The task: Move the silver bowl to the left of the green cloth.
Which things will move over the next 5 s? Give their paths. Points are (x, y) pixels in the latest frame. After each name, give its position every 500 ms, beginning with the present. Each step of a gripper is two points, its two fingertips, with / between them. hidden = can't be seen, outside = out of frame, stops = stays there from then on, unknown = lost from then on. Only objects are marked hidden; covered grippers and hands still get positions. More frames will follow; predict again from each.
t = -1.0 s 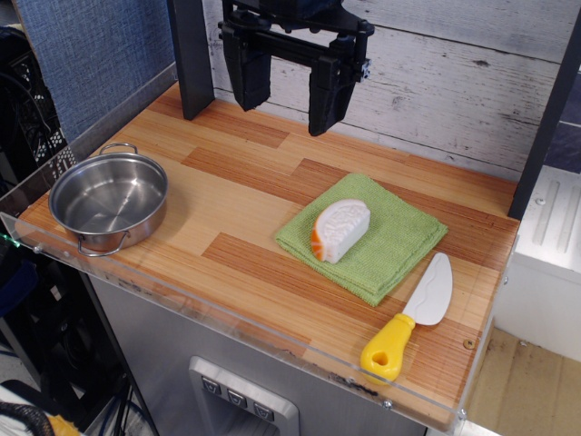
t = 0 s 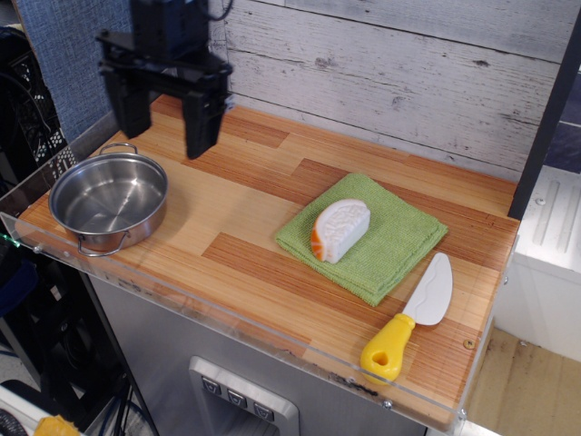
silver bowl with handles: (109, 202) (109, 202) (109, 202) (109, 203) (107, 204) (122, 157) (158, 120) (200, 146) (210, 158) (208, 159) (197, 172)
black robot gripper: (135, 134)/(198, 155) (125, 193)/(178, 219) (130, 223)/(178, 251) (140, 229)/(169, 248) (143, 233)/(154, 239) (156, 178)/(168, 184) (192, 137)/(204, 142) (231, 165)/(243, 171) (240, 188)/(252, 194) (239, 177)/(257, 186) (228, 128)/(271, 146)

